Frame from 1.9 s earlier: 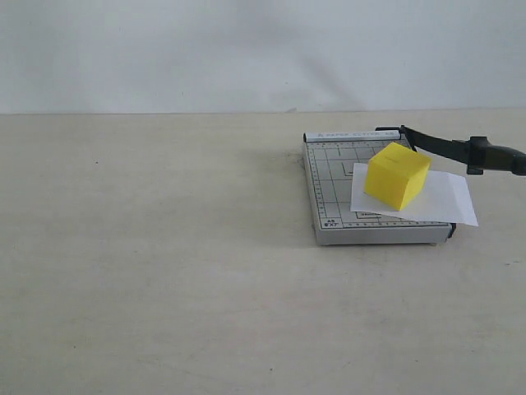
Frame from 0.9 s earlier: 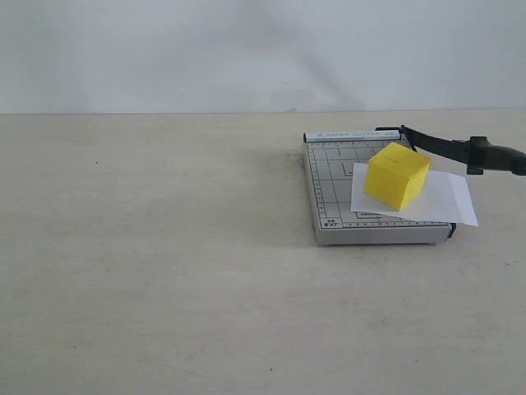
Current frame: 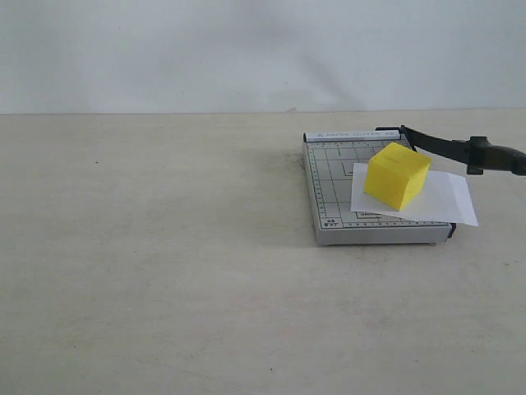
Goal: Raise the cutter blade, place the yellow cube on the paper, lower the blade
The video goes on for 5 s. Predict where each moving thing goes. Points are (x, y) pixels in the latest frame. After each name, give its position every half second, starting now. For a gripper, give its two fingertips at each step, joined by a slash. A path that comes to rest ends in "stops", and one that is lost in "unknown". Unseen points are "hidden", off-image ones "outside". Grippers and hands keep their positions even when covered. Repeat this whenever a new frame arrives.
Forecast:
right gripper: outside outside outside outside outside outside outside (488, 150)/(524, 151) (482, 161)/(521, 164) (486, 164)/(510, 166) (488, 170)/(507, 173)

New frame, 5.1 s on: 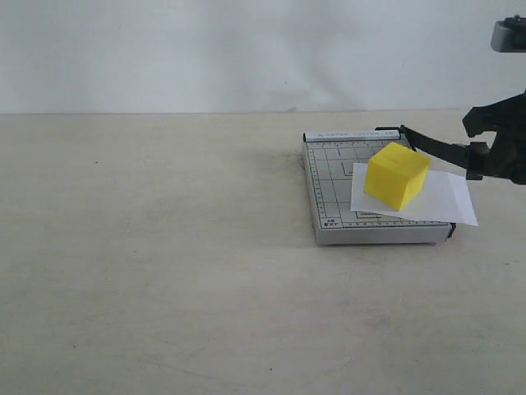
black paper cutter blade arm: (472, 158) (468, 177) (465, 197) (463, 209) (463, 210) (463, 213) stops
right gripper: (488, 171)/(506, 174) (482, 195)/(500, 196) (476, 219)/(493, 218) (472, 234)/(489, 232) (472, 236)/(489, 234) (471, 240)/(488, 238) (471, 240)/(488, 239) (472, 244)/(490, 242) stops

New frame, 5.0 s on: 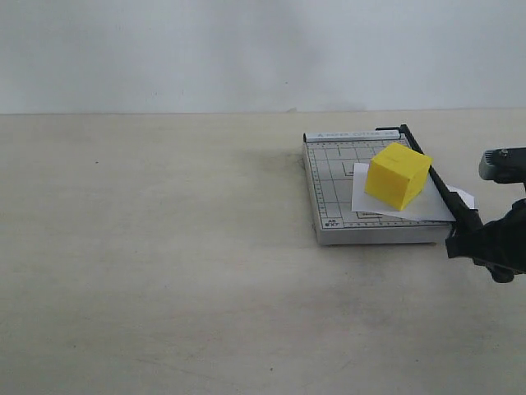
right gripper: (472, 245)/(489, 244) (467, 249)/(498, 247) (509, 198)/(519, 198) outside outside outside outside outside outside outside outside

